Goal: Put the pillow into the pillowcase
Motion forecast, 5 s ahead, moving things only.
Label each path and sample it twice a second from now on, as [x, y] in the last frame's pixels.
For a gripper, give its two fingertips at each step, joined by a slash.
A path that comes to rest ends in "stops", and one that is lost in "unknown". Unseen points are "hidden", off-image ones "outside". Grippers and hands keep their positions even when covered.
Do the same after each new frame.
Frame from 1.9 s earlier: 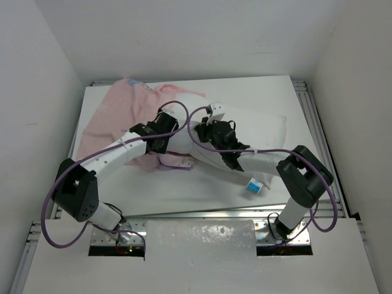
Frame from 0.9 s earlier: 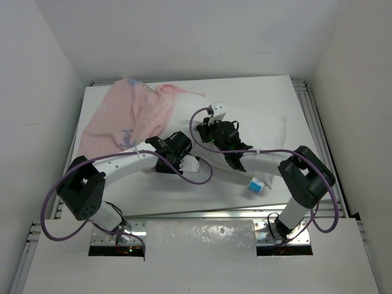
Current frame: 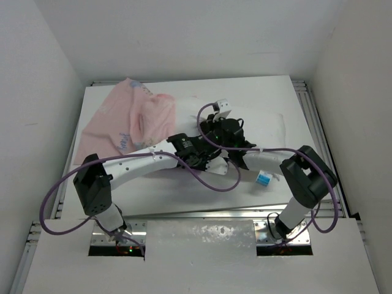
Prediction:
white pillow: [219, 134] [214, 133] [216, 134] [217, 134] [217, 134] [217, 134] [217, 134] [215, 139] [214, 148] [213, 158] [213, 157]
pink and purple pillowcase: [132, 127] [129, 136] [129, 136] [129, 136] [129, 136] [129, 136] [129, 137] [129, 137] [129, 134] stops
robot's left gripper: [190, 158]/[190, 160] [200, 159]/[196, 177] [213, 128]/[219, 148] [190, 84]/[204, 94] [164, 101]/[177, 105] [161, 111]/[167, 113] [162, 114]/[163, 114] [173, 110]/[174, 111] [198, 118]/[199, 119] [190, 126]/[190, 127] [186, 120]/[187, 121]
robot's right gripper: [199, 123]/[200, 123] [195, 125]/[197, 125] [203, 118]/[217, 116] [207, 121]/[224, 115] [210, 126]/[226, 115] [201, 112]/[218, 103] [198, 119]/[198, 119] [193, 125]/[193, 125] [189, 130]/[190, 129] [195, 132]/[210, 122] [200, 133]/[210, 119]

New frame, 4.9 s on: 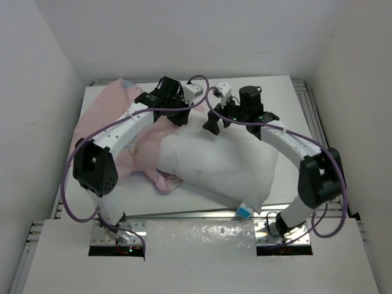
white pillow: [213, 158] [211, 159] [209, 171] [212, 159] [211, 153] [210, 151] [204, 143] [197, 131] [194, 132] [195, 135] [195, 136]
pink and purple pillowcase: [129, 132] [129, 131] [134, 123] [158, 107] [163, 101] [166, 100] [158, 98] [146, 95] [137, 100] [134, 104] [134, 104]
robot's left gripper: [187, 122]/[188, 122] [185, 112]/[186, 113] [204, 123]/[204, 123] [200, 115]/[207, 128] [155, 96]/[174, 106] [147, 141]/[162, 142] [158, 141]/[159, 141] [159, 130]/[160, 130] [168, 140]/[169, 141] [165, 117]/[173, 129] [161, 82]/[173, 88]
robot's right gripper: [203, 126]/[215, 111] [193, 135]/[195, 132] [196, 132]/[196, 131] [213, 112]/[214, 112] [215, 109]/[233, 108] [180, 143]/[196, 125] [181, 147]/[183, 144] [177, 122]/[178, 121] [176, 115]/[177, 114] [181, 122]/[197, 117] [202, 93]/[218, 90]

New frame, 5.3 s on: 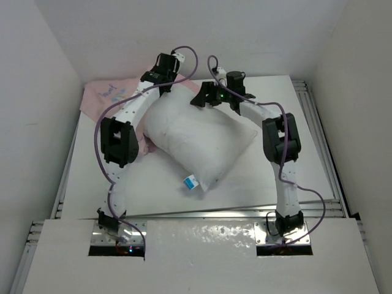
white pillow: [196, 136] [193, 148] [190, 160] [199, 162] [207, 158] [206, 156] [205, 153] [203, 152] [199, 146] [189, 135] [183, 131]
pink and purple pillowcase: [134, 104] [150, 103] [166, 101] [169, 102] [165, 104] [165, 104] [165, 104] [166, 104] [164, 102] [151, 99] [135, 100]
robot's left gripper: [159, 83]/[164, 86] [166, 86]/[167, 87] [195, 103]/[195, 104] [202, 122]/[202, 123] [189, 123]/[197, 134] [141, 105]/[163, 114] [118, 147]/[131, 145] [137, 146]/[146, 148] [147, 148]/[148, 148] [155, 135]/[155, 136] [154, 144]/[155, 144]
robot's right gripper: [192, 103]/[203, 101] [193, 113]/[194, 113] [195, 130]/[196, 130] [207, 117]/[207, 117] [209, 117]/[219, 116] [207, 110]/[227, 100] [174, 151]/[187, 130] [173, 158]/[185, 140] [175, 141]/[176, 140] [166, 115]/[167, 114] [158, 110]/[159, 110]

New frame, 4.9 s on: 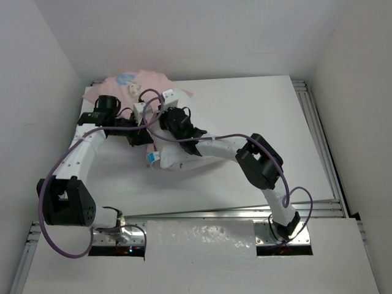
white pillow: [183, 130] [185, 136] [185, 137] [185, 137] [185, 137] [184, 141] [187, 157] [197, 159] stops
pink and purple pillowcase: [136, 99] [130, 105] [130, 109] [130, 109] [130, 109] [131, 109] [146, 109] [163, 107] [166, 106] [166, 107] [163, 107]
robot's left gripper: [155, 141]/[155, 142] [138, 140]/[145, 146] [142, 89]/[151, 94] [154, 82]/[163, 87] [152, 86]/[159, 90] [160, 92]/[161, 92] [182, 92]/[183, 93] [199, 110]/[199, 111] [198, 104]/[198, 105] [204, 120]/[204, 121] [192, 119]/[194, 121]
robot's right gripper: [159, 111]/[160, 110] [160, 136]/[172, 126] [180, 98]/[195, 88] [185, 101]/[196, 100] [182, 110]/[189, 109] [184, 113]/[184, 113] [189, 128]/[190, 128] [197, 115]/[198, 114] [199, 121]/[200, 120] [199, 112]/[200, 112] [199, 115]/[211, 113]

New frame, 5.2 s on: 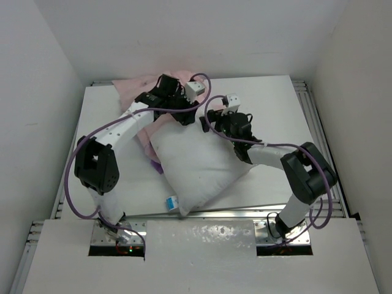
white pillow: [198, 159] [200, 157] [202, 154] [202, 154] [201, 154] [194, 145] [188, 134] [178, 125] [166, 135] [179, 148] [195, 153]
pink and purple pillowcase: [162, 107] [164, 106] [165, 104] [165, 104] [165, 104] [160, 100] [152, 95] [141, 87] [148, 86] [163, 93] [170, 94]
robot's left gripper: [188, 114]/[194, 121] [175, 100]/[192, 115] [140, 133]/[152, 140] [143, 152]/[156, 155] [153, 158]/[161, 157] [156, 158]/[157, 158] [149, 137]/[150, 138] [149, 106]/[150, 107] [176, 83]/[177, 83] [203, 109]/[204, 110] [198, 88]/[213, 103]
robot's right gripper: [200, 118]/[217, 113] [217, 104]/[233, 101] [226, 122]/[240, 123] [211, 141]/[227, 129] [182, 163]/[194, 143] [178, 143]/[178, 142] [173, 118]/[173, 117] [174, 97]/[175, 97] [168, 111]/[169, 111] [224, 119]/[232, 127] [237, 115]/[255, 116]

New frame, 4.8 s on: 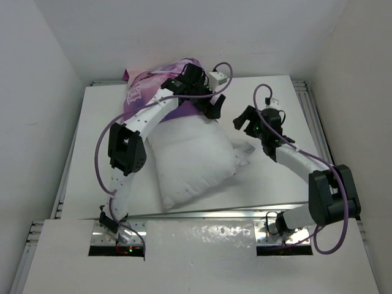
white pillow: [194, 153] [196, 152] [196, 152] [196, 152] [196, 152] [196, 152] [196, 152] [196, 151] [196, 149] [194, 143] [193, 137]
pink and purple pillowcase: [167, 92] [174, 96] [173, 94] [171, 90] [171, 91] [172, 91] [171, 88] [171, 87] [171, 86] [172, 84] [173, 83]
robot's left gripper: [207, 104]/[219, 116] [161, 69]/[177, 84] [133, 122]/[148, 137] [133, 123]/[141, 130] [137, 112]/[138, 113] [130, 123]/[142, 136] [133, 121]/[148, 134] [142, 121]/[143, 121] [146, 110]/[147, 111] [147, 119]/[148, 119] [146, 122]/[146, 122]
robot's right gripper: [234, 121]/[249, 127] [229, 106]/[244, 103] [185, 117]/[197, 100] [189, 113]/[194, 104] [195, 92]/[196, 91] [198, 85]/[199, 85] [197, 88]/[197, 88] [197, 89]/[197, 89] [193, 102]/[209, 93] [178, 140]/[196, 128] [181, 123]/[182, 122]

